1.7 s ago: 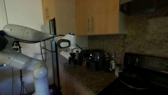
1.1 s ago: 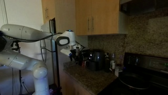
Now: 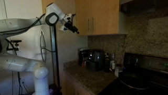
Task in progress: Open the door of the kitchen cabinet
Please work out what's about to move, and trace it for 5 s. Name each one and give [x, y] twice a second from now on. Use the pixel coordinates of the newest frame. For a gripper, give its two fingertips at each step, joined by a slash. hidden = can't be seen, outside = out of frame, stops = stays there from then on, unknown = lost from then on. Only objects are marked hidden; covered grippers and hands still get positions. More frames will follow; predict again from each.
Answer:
gripper: [79, 33]/[75, 32] [81, 28]/[77, 28] [89, 28]/[85, 27] [90, 27]/[87, 26] [91, 25]/[88, 25] [95, 24]/[92, 24] [91, 28]/[88, 27] [91, 27]/[88, 27] [92, 27]/[90, 26] [94, 26]/[92, 26] [93, 26]/[93, 26]

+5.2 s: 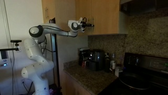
wooden cabinet door with metal handle: [105, 16] [105, 16] [104, 16] [103, 16] [102, 16] [101, 16] stops
gripper: [93, 26]/[93, 26] [93, 25]/[93, 25] [92, 25]/[92, 25] [90, 25]/[90, 25] [89, 24]/[89, 24] [88, 24]/[88, 24] [86, 23]/[86, 23] [85, 22]/[85, 22] [85, 22]/[85, 22] [85, 18]/[85, 18] [86, 19]/[87, 19]

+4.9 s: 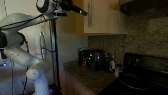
wooden cabinet door with metal handle: [101, 16] [100, 16] [100, 16] [99, 16] [99, 16] [99, 16] [99, 16] [101, 16] [103, 16] [105, 16] [106, 16]
gripper: [86, 13]/[87, 13] [82, 33]/[84, 30] [74, 49]/[76, 45] [70, 48]/[69, 45] [73, 39]/[71, 38] [80, 28]/[77, 28] [83, 25]/[80, 26] [84, 21]/[83, 23] [83, 19]/[85, 20] [85, 32]/[92, 27] [80, 46]/[86, 41]

